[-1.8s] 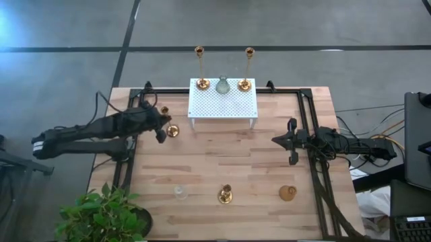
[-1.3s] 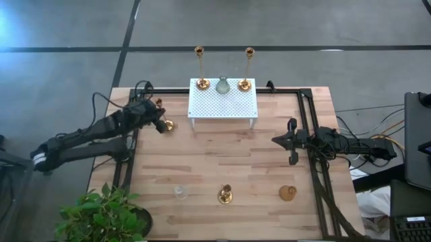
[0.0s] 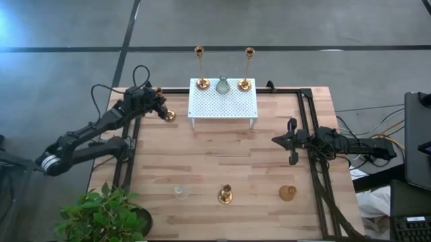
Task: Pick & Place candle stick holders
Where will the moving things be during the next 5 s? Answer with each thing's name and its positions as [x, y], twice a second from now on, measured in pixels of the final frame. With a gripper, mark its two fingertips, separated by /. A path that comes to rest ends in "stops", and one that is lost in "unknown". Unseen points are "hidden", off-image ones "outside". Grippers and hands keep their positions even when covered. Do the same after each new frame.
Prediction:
robot's left gripper: [164, 97]/[166, 98] [162, 95]/[166, 98] [154, 100]/[160, 105] [148, 100]/[151, 109] [160, 109]/[158, 119] [178, 128]/[176, 136] [175, 149]/[174, 155] [167, 166]/[166, 172] [172, 178]/[170, 184] [174, 184]/[171, 190] [180, 184]/[175, 195]

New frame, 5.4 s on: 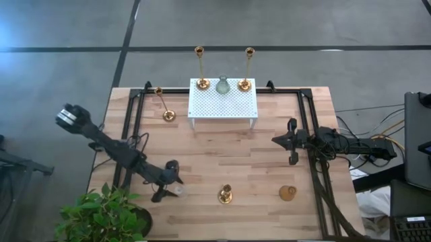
clear glass vase: [181, 192] [181, 192] [181, 192] [186, 171] [193, 145] [198, 122] [200, 106] [198, 104] stops
robot's left gripper: [184, 186]/[179, 198] [189, 190]/[183, 201] [188, 192]/[186, 197] [189, 187]/[188, 192] [199, 150]/[199, 156] [203, 102]/[205, 107] [204, 97]/[207, 101] [201, 95]/[204, 99] [200, 95]/[203, 99] [199, 95]/[204, 100] [199, 91]/[205, 98]

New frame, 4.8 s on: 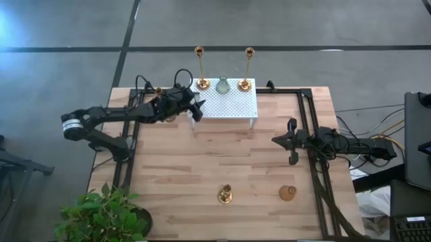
robot's left gripper: [199, 93]/[205, 99] [198, 87]/[205, 95] [191, 95]/[193, 107] [190, 131]/[190, 136] [189, 141]/[188, 146] [170, 150]/[169, 154] stops
robot's right gripper: [272, 140]/[272, 140] [272, 140]/[272, 140] [272, 140]/[272, 140] [272, 140]/[272, 140] [272, 140]/[272, 140] [272, 140]/[272, 140] [272, 140]/[272, 140] [272, 140]/[272, 140] [272, 139]/[272, 139] [284, 126]/[284, 126] [283, 147]/[283, 147]

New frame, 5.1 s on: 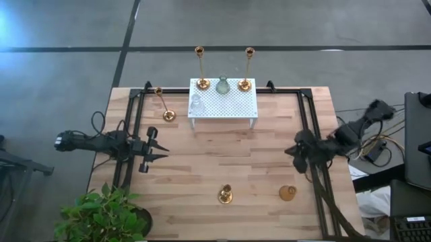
amber glass vase: [288, 193] [288, 193] [288, 193] [288, 193] [287, 193] [286, 192] [280, 185] [276, 183] [269, 171] [261, 138] [249, 114]
robot's right gripper: [284, 152]/[284, 152] [300, 179]/[300, 179] [303, 193]/[303, 191] [297, 201]/[296, 192] [292, 200]/[291, 188] [286, 198]/[286, 187] [279, 188]/[280, 183] [276, 183]/[277, 178] [269, 170]/[270, 166] [260, 138]/[262, 135] [248, 114]/[250, 110]

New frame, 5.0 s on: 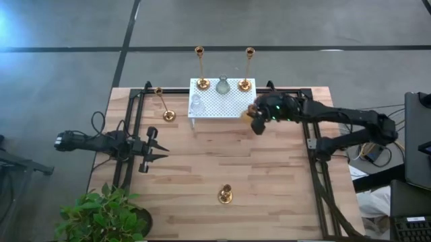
amber glass vase: [249, 114] [248, 108] [248, 105] stops
robot's right gripper: [248, 114]/[250, 110] [243, 100]/[246, 97] [245, 103]/[247, 100] [245, 104]/[247, 101] [245, 105]/[248, 99] [244, 106]/[249, 98] [243, 106]/[250, 97] [261, 112]/[268, 104] [284, 129]/[286, 123] [273, 150]/[274, 146] [260, 172]/[260, 168]

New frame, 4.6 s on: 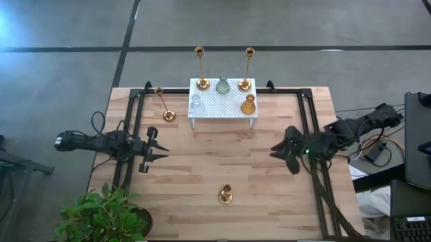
gold candlestick holder: [226, 194] [226, 194] [226, 194] [226, 194] [226, 194] [225, 184] [226, 160] [226, 134] [227, 107] [225, 103] [222, 100]
robot's right gripper: [271, 154]/[271, 150] [258, 174]/[258, 170] [246, 188]/[246, 180] [231, 195]/[231, 186] [224, 195]/[224, 189] [221, 184]/[221, 184] [225, 158]/[225, 158] [231, 121]/[231, 121] [225, 104]/[225, 104] [220, 97]/[220, 97] [219, 97]/[219, 97]

